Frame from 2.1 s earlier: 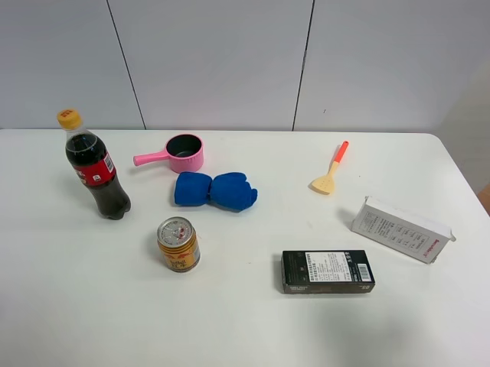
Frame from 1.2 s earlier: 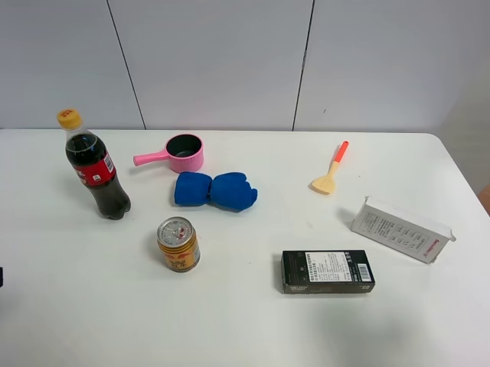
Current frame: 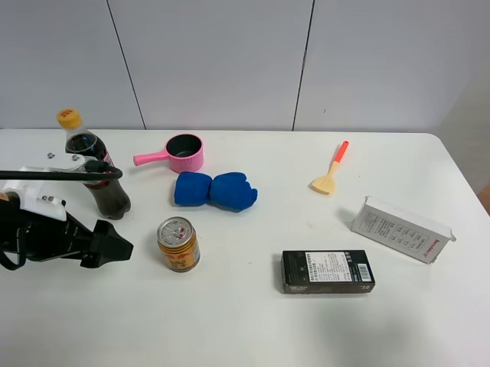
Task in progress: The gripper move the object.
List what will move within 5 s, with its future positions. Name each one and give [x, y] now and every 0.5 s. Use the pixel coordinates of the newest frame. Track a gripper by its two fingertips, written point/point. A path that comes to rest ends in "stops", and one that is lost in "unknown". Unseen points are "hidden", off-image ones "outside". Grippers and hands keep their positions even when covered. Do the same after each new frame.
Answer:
gold drink can: [178, 244] [178, 244] [176, 244] [164, 242] [164, 242] [164, 242] [164, 242] [164, 241] [163, 241] [170, 225] [178, 209]
black robot gripper: [129, 258]/[132, 245] [179, 220]/[182, 207] [203, 245]/[209, 234] [194, 243]/[201, 232] [190, 221]/[198, 210] [175, 229]/[183, 219] [172, 247]/[182, 237] [177, 249]/[186, 239] [178, 245]/[187, 235] [185, 227]/[193, 217] [191, 209]/[199, 199]

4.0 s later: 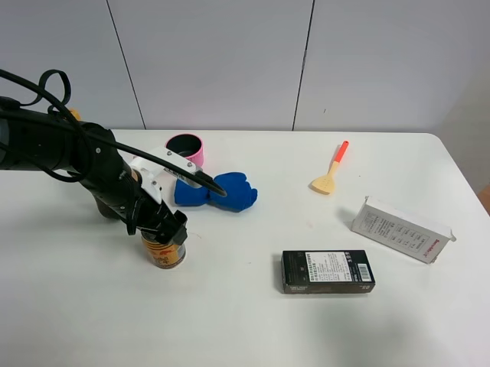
gold drink can: [163, 241] [170, 225] [178, 209] [194, 179] [210, 157] [218, 154] [222, 153] [227, 153] [233, 156] [240, 159] [240, 159]
black robot gripper: [178, 245]/[187, 235] [185, 227]/[193, 217] [191, 209]/[199, 199] [207, 178]/[215, 169] [223, 156]/[231, 148] [231, 154]/[238, 146] [235, 155]/[243, 147] [239, 156]/[247, 147] [247, 155]/[254, 146] [256, 152]/[262, 144] [258, 144]/[264, 136]

